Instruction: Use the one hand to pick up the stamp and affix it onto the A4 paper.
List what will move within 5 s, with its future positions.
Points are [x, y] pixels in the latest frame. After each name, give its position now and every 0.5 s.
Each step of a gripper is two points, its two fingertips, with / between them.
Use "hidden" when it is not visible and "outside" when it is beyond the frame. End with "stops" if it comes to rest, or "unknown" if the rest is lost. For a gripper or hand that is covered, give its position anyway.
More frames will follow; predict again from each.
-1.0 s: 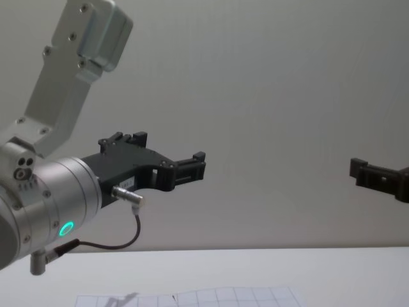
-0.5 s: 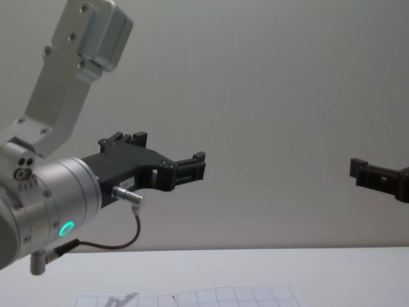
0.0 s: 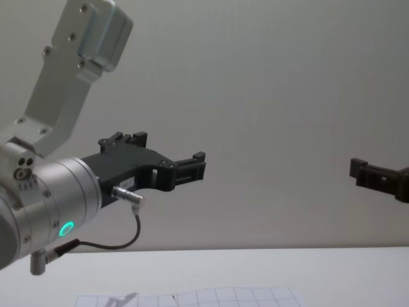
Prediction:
wooden stamp: hidden hidden hidden hidden hidden hidden hidden hidden [387, 278] [339, 266] hidden
right gripper: [355, 167]/[408, 152] [379, 197]/[408, 185] [403, 235]/[408, 227] outside outside outside outside outside [376, 272]/[394, 264] [328, 261]/[345, 253] outside

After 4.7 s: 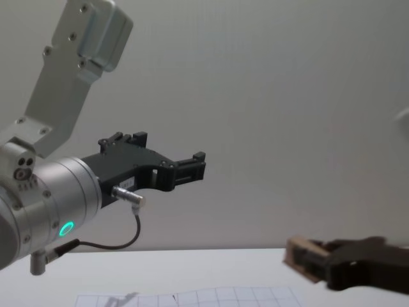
wooden stamp: [307, 259] hidden hidden hidden hidden [357, 241] [394, 279] [404, 298] [405, 304] [403, 305] [401, 306]
right gripper: [297, 254]/[313, 246] outside outside outside outside [348, 237]/[363, 229] [394, 279]/[399, 271] outside outside outside outside

